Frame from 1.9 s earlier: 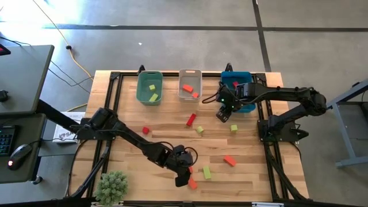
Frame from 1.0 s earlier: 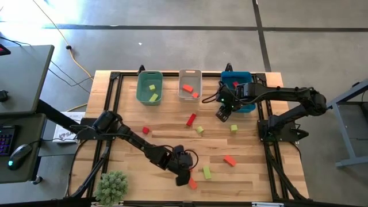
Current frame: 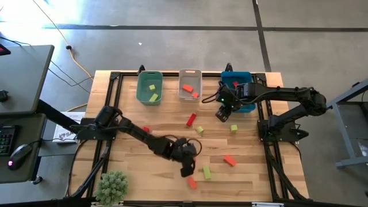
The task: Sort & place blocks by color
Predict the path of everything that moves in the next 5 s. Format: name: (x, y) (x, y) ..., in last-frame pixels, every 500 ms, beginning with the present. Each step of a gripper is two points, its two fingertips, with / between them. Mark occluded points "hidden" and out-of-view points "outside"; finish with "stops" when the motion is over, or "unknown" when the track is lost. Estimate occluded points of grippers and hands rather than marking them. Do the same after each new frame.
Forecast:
small orange cube: (193, 160) (195, 126) (191, 94) (185, 82) (185, 82) (184, 94) (184, 96) (184, 96) (184, 96) (184, 96) hidden
robot's left gripper: (193, 157)/(194, 161) (196, 123)/(198, 127) (190, 92)/(192, 95) (184, 80)/(186, 83) (185, 84)/(187, 87) (185, 82)/(188, 87) (185, 80)/(188, 86) (185, 78)/(188, 85) (185, 78)/(188, 85) (186, 82)/(190, 88) (190, 95)/(194, 100)
robot's right gripper: (222, 112)/(226, 107) (221, 112)/(226, 108) (218, 111)/(223, 107) (216, 113)/(222, 111) (219, 127)/(226, 125) (228, 131)/(235, 130) (230, 127)/(239, 126) (231, 127)/(240, 126) (231, 129)/(238, 128) (229, 130)/(232, 130) (220, 125)/(223, 123)

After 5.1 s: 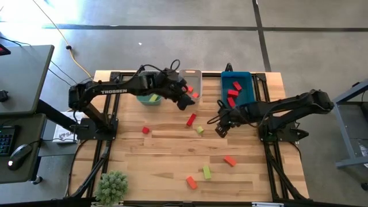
green cube: hidden hidden (214, 126) (215, 117) (212, 110) (209, 107) (207, 106) (206, 103) (201, 90) hidden hidden
robot's left gripper: (191, 99)/(195, 104) (195, 116)/(198, 119) (204, 121)/(205, 123) (209, 113)/(208, 114) (210, 107)/(208, 108) (210, 105)/(208, 106) (209, 106)/(208, 107) (209, 106)/(208, 108) (205, 88)/(205, 90) (188, 76)/(190, 78) (163, 74)/(166, 77)
robot's right gripper: (218, 125)/(220, 122) (211, 127)/(211, 123) (212, 134)/(211, 129) (213, 122)/(212, 116) (211, 113)/(211, 107) (206, 110)/(206, 104) (203, 109)/(204, 103) (204, 108)/(205, 97) (206, 95)/(210, 84) (209, 81)/(216, 73) (207, 79)/(214, 72)

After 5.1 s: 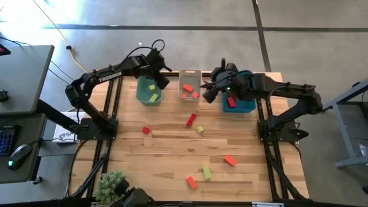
robot's left gripper: (159, 74)/(162, 77) (154, 81)/(157, 83) (153, 84)/(156, 87) (152, 84)/(157, 88) (155, 86)/(159, 91) (157, 85)/(161, 90) (154, 94)/(159, 99) (152, 98)/(156, 104) (152, 98)/(156, 104) (151, 97)/(156, 103) (152, 89)/(157, 95)
robot's right gripper: (205, 81)/(211, 74) (199, 86)/(204, 79) (197, 88)/(203, 81) (196, 88)/(201, 82) (193, 96)/(197, 88) (188, 108)/(187, 100) (188, 119)/(185, 112) (192, 124)/(188, 118) (193, 124)/(189, 117) (192, 122)/(191, 120) (189, 118)/(188, 116)

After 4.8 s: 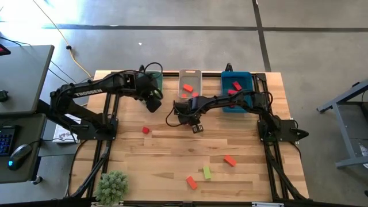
long red block: hidden hidden hidden (196, 92) hidden (237, 99) (238, 101) (240, 103) (240, 103) hidden hidden
robot's left gripper: (151, 93)/(155, 99) (154, 80)/(159, 85) (153, 72)/(158, 77) (151, 68)/(156, 73) (152, 69)/(157, 74) (152, 68)/(157, 74) (155, 69)/(160, 75) (155, 69)/(160, 74) (156, 67)/(161, 73) (162, 74)/(166, 80) (169, 92)/(173, 98)
robot's right gripper: (192, 122)/(192, 119) (188, 109)/(187, 107) (192, 97)/(192, 95) (203, 89)/(204, 87) (223, 86)/(225, 84) (236, 98)/(239, 97) (234, 99)/(239, 98) (231, 101)/(239, 100) (225, 98)/(232, 98) (215, 102)/(222, 100) (210, 120)/(215, 115)

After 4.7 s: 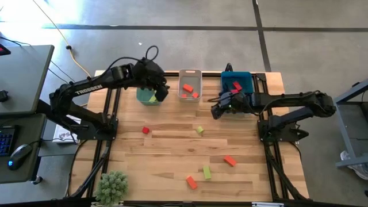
long orange block: (230, 160) (230, 160) (230, 160) (230, 160) hidden (230, 160) (228, 162) (227, 162) (219, 154) (207, 136) (195, 107)
robot's left gripper: (165, 81)/(169, 87) (170, 102)/(174, 107) (169, 123)/(173, 129) (165, 134)/(169, 140) (163, 136)/(167, 143) (163, 136)/(167, 143) (163, 136)/(167, 142) (164, 132)/(168, 138) (164, 126)/(169, 132) (166, 116)/(171, 122) (166, 100)/(171, 106)
robot's right gripper: (212, 107)/(218, 103) (210, 126)/(214, 120) (214, 136)/(218, 129) (222, 151)/(226, 144) (228, 157)/(233, 151) (228, 161)/(234, 154) (230, 165)/(236, 158) (231, 163)/(233, 160) (222, 161)/(224, 157) (205, 141)/(207, 137) (195, 110)/(197, 106)

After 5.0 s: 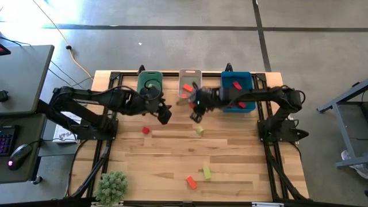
long orange block: (195, 107) (193, 94) (192, 82) stops
robot's left gripper: (166, 100)/(171, 106) (163, 87)/(169, 92) (162, 83)/(167, 88) (162, 82)/(167, 88) (163, 84)/(168, 90) (164, 86)/(169, 93) (164, 84)/(170, 90) (178, 99)/(183, 105) (189, 118)/(193, 126) (196, 123)/(199, 130) (200, 124)/(203, 131)
robot's right gripper: (195, 110)/(197, 106) (191, 80)/(193, 77) (191, 85)/(193, 83) (190, 87)/(195, 83) (187, 82)/(193, 78) (196, 68)/(202, 63) (196, 59)/(203, 54) (196, 58)/(204, 53) (197, 60)/(204, 54) stops

